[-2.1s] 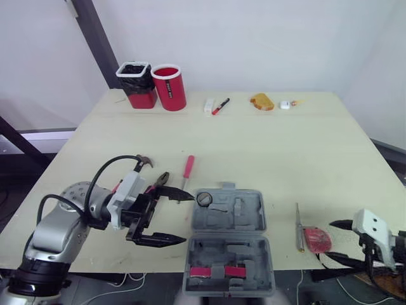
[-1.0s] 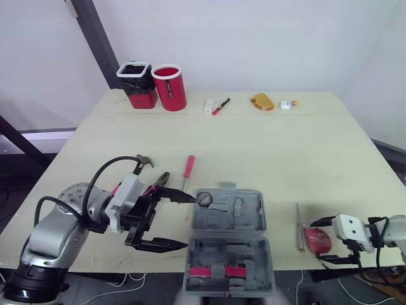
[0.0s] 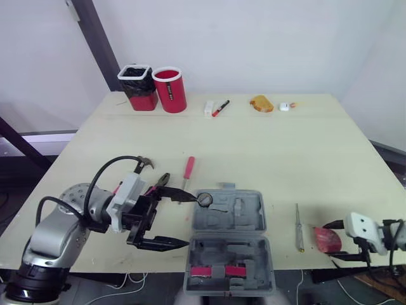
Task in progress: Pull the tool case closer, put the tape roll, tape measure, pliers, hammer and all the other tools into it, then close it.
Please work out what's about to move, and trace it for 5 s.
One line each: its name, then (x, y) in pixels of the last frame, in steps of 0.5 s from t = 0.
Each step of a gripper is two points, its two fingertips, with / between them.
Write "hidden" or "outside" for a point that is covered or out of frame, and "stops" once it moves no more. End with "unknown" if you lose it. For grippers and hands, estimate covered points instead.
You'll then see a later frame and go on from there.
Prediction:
pink tape measure: (327, 240) (292, 212) (272, 201) (264, 201) (256, 201) (252, 202) (250, 202) stops
left gripper: (199, 200)/(190, 243) (194, 192)/(192, 233) (190, 189)/(192, 228) (185, 189)/(190, 226) (180, 189)/(188, 224) (178, 189)/(187, 222) (178, 188)/(187, 221) (180, 186)/(188, 219) (181, 183)/(190, 215) (181, 182)/(190, 213) (159, 189)/(172, 214)
right gripper: (322, 227)/(325, 253) (286, 200)/(290, 225) (267, 190)/(271, 213) (259, 191)/(262, 212) (250, 193)/(253, 211) (247, 189)/(248, 205) (248, 182)/(246, 197) (246, 180)/(243, 194) (249, 189)/(246, 203) (246, 192)/(243, 205) (279, 195)/(273, 206)

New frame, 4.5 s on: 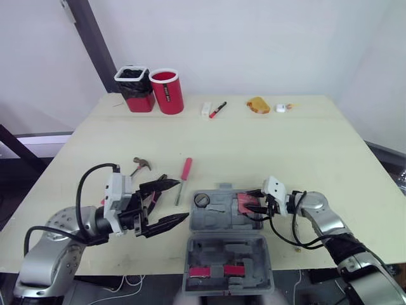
pink and black pliers: (151, 194) (151, 194) (151, 194) (151, 194) (151, 194) (151, 194) (151, 194) (151, 194) (153, 189) (157, 177) (197, 177)
left gripper: (181, 182)/(190, 213) (159, 189)/(172, 214) (137, 196)/(155, 215) (124, 200)/(145, 214) (118, 202)/(140, 214) (111, 204)/(135, 213) (125, 194)/(148, 202) (143, 186)/(163, 192) (149, 183)/(164, 189) (158, 169)/(169, 177) (202, 168)/(208, 180)
right gripper: (246, 192)/(243, 205) (279, 195)/(273, 206) (313, 199)/(303, 207) (328, 202)/(316, 211) (332, 205)/(317, 217) (337, 207)/(319, 223) (310, 194)/(297, 218) (280, 179)/(272, 210) (277, 177)/(269, 208) (276, 178)/(268, 208) (270, 172)/(261, 201)

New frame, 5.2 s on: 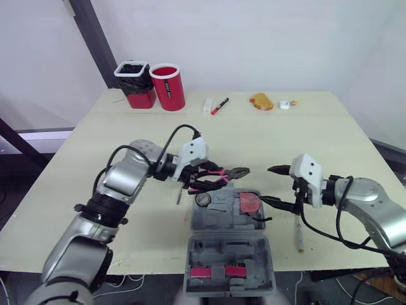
pink and black pliers: (218, 178) (233, 189) (233, 193) (235, 195) (253, 194) (272, 193) (261, 201) (232, 214) (222, 216) stops
left gripper: (223, 168)/(227, 183) (240, 180)/(236, 198) (242, 184)/(239, 201) (240, 176)/(237, 203) (211, 181)/(207, 211) (181, 187)/(178, 219) (168, 191)/(164, 224) (166, 194)/(161, 228) (166, 198)/(159, 231) stops
right gripper: (267, 169)/(258, 197) (250, 173)/(246, 203) (246, 187)/(245, 196) (246, 189)/(246, 199) (265, 189)/(264, 200) (284, 190)/(283, 200) (273, 197)/(272, 207) (243, 210)/(242, 218) (233, 212)/(232, 220) (231, 210)/(230, 226) (223, 205)/(223, 211)

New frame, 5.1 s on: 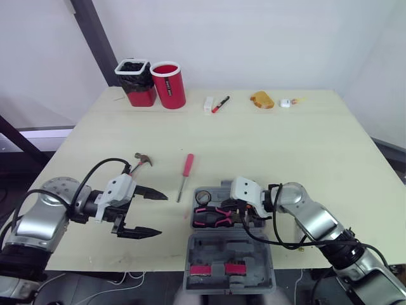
left gripper: (169, 199)/(162, 233) (169, 198)/(163, 232) (170, 200)/(164, 234) (171, 202)/(166, 235) (170, 198)/(169, 230) (159, 196)/(167, 221) (121, 218)/(139, 235) (109, 219)/(129, 234) (108, 213)/(129, 227) (133, 193)/(153, 207) (158, 205)/(171, 220)
right gripper: (221, 204)/(221, 207) (223, 206)/(223, 209) (221, 208)/(221, 210) (219, 210)/(220, 212) (224, 196)/(224, 198) (260, 180)/(259, 182) (355, 208)/(337, 220) (371, 217)/(349, 232) (360, 215)/(339, 231) (310, 194)/(295, 217) (295, 202)/(285, 223)

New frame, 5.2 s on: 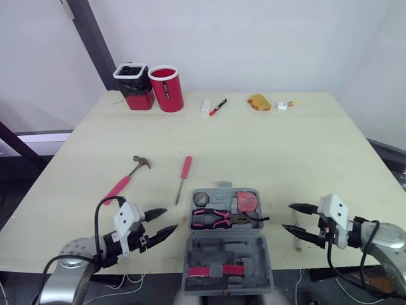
pink tape measure: (247, 202) (247, 202) (247, 202) (247, 202) (246, 202) (247, 198) (248, 190) (245, 185) (244, 183) stops
pink and black pliers: (219, 220) (219, 220) (219, 220) (219, 220) (219, 219) (220, 215) (221, 205) (220, 200) (219, 198) (221, 196) (221, 195)
grey tool case: (227, 242) (227, 242) (227, 242) (227, 242) (226, 242) (226, 237) (226, 225) (225, 219) (224, 216) (225, 214) (225, 213)
black tape roll: (201, 200) (201, 200) (201, 200) (201, 200) (200, 200) (201, 195) (204, 186) (202, 182) (202, 181) (203, 178) (204, 177)
left gripper: (167, 210)/(178, 225) (173, 231)/(174, 233) (183, 234)/(184, 236) (187, 233)/(188, 234) (191, 233)/(191, 234) (194, 227)/(194, 229) (196, 215)/(196, 217) (195, 210)/(195, 212) (194, 209)/(194, 211) (197, 206)/(197, 208) (197, 205)/(197, 207)
right gripper: (289, 206)/(282, 225) (277, 226)/(277, 228) (265, 234)/(265, 236) (258, 232)/(258, 234) (257, 231)/(257, 233) (257, 227)/(257, 229) (256, 218)/(256, 220) (254, 211)/(254, 213) (253, 210)/(253, 211) (255, 207)/(255, 209) (254, 206)/(254, 208)

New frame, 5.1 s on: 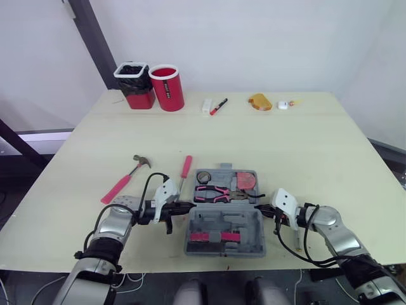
left gripper: (197, 205)/(197, 207) (190, 204)/(190, 205) (191, 205)/(191, 207) (192, 205)/(192, 207) (192, 206)/(192, 207) (193, 206)/(193, 207) (194, 206)/(194, 207) (194, 206)/(194, 207) (180, 207)/(182, 210) (155, 209)/(161, 214) (131, 211)/(141, 218)
right gripper: (254, 206)/(254, 208) (247, 205)/(247, 207) (249, 204)/(249, 206) (249, 203)/(249, 205) (249, 202)/(249, 204) (250, 202)/(250, 204) (251, 203)/(251, 205) (251, 203)/(251, 205) (271, 204)/(268, 207) (303, 205)/(295, 209) (335, 206)/(323, 212)

